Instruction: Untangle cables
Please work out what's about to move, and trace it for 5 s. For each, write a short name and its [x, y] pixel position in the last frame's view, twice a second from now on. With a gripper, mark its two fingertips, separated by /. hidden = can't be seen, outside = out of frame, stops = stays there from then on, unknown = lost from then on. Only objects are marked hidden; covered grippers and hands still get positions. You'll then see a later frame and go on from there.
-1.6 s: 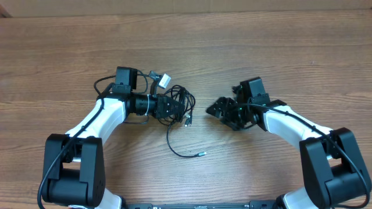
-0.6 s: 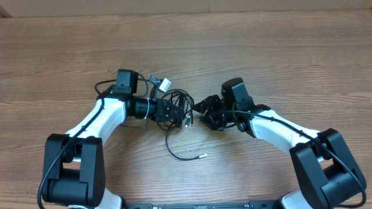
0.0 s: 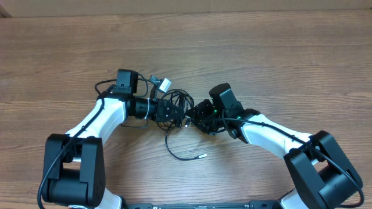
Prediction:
tangled black cables: [178, 115] [178, 115] [177, 115] [178, 115] [179, 114] [181, 114] [183, 114] stops
robot's right gripper: [187, 114]/[192, 121] [184, 111]/[189, 117] [183, 112]/[188, 118] [180, 118]/[182, 120] [189, 118]/[189, 118] [200, 116]/[200, 116] [220, 118]/[220, 118] [235, 120]/[236, 121] [227, 117]/[230, 122] [206, 124]/[212, 134] [200, 121]/[206, 132]

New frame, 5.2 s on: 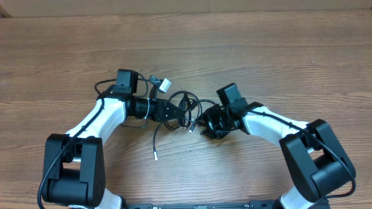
tangled black cables: [185, 114] [186, 114] [189, 114] [193, 113] [198, 113] [199, 112] [198, 112] [198, 110] [199, 114] stops
robot's left gripper: [182, 113]/[182, 113] [182, 113]/[182, 113] [181, 112]/[181, 112] [178, 113]/[178, 113] [177, 113]/[177, 113] [162, 114]/[162, 114] stops
robot's right gripper: [197, 122]/[202, 132] [199, 126]/[200, 129] [208, 125]/[208, 125] [229, 125]/[229, 125] [248, 127]/[248, 127] [263, 116]/[263, 116] [262, 112]/[262, 112] [263, 93]/[263, 93] [269, 113]/[269, 113] [258, 101]/[266, 111] [208, 101]/[213, 105]

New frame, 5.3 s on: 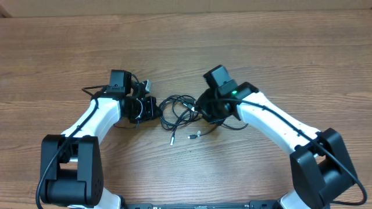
robot's right gripper: [197, 110]/[203, 116] [199, 110]/[205, 118] [198, 111]/[203, 119] [202, 112]/[207, 122] [203, 110]/[207, 120] [202, 111]/[205, 117] [203, 112]/[203, 112] [193, 89]/[193, 89] [207, 77]/[207, 77] [241, 108]/[242, 109] [235, 99]/[254, 116]

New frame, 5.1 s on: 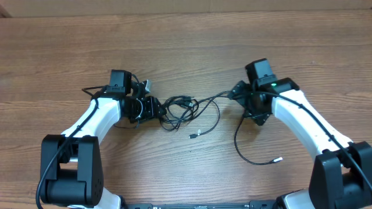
tangled black cables: [205, 116] [203, 116] [203, 117] [203, 117] [202, 118] [202, 118] [202, 118] [202, 119] [201, 119] [199, 119] [197, 120]
robot's right gripper: [231, 98]/[252, 115] [192, 106]/[209, 113] [177, 136]/[189, 139] [184, 143]/[186, 143] [173, 117]/[183, 118] [173, 111]/[181, 112] [175, 118]/[183, 119] [170, 119]/[182, 120] [168, 120]/[181, 119] [164, 117]/[175, 116] [164, 125]/[172, 123]

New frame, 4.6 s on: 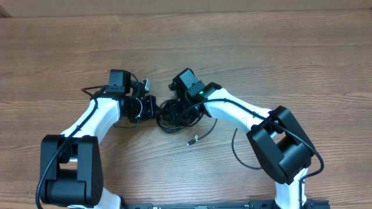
tangled black cables: [199, 119] [197, 120] [197, 120] [198, 120] [199, 121] [200, 121] [208, 123] stops
robot's left gripper: [162, 112]/[162, 112] [158, 115]/[158, 115] [150, 116]/[151, 116] [149, 116]/[150, 115] [154, 113]/[159, 111] [156, 113]/[161, 111] stops
robot's right gripper: [165, 118]/[174, 117] [164, 125]/[172, 123] [164, 125]/[174, 123] [166, 124]/[166, 124] [167, 106]/[167, 106] [186, 103]/[186, 103] [214, 116]/[214, 116] [217, 121]/[225, 123] [199, 107]/[219, 109] [188, 109]/[208, 111] [168, 108]/[180, 108]

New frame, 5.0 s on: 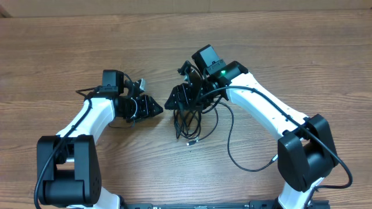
tangled black cables: [208, 122] [205, 121] [203, 120] [199, 123] [198, 124] [201, 123] [203, 122] [205, 121] stops
robot's left gripper: [155, 113]/[162, 110] [157, 112]/[165, 109] [157, 112]/[163, 110] [152, 115]/[160, 111] [151, 115]/[160, 111] [145, 123]/[153, 120] [162, 121]/[169, 119] [179, 104]/[185, 102] [181, 113]/[188, 112] [167, 124]/[176, 124] [174, 124]/[181, 122]
robot's right gripper: [168, 108]/[180, 108] [190, 106]/[206, 108] [183, 118]/[198, 120] [173, 142]/[178, 142] [178, 131]/[183, 132] [195, 123]/[204, 124] [191, 120]/[201, 122] [191, 125]/[201, 125] [214, 111]/[223, 114] [224, 113]/[235, 116] [224, 115]/[237, 119]

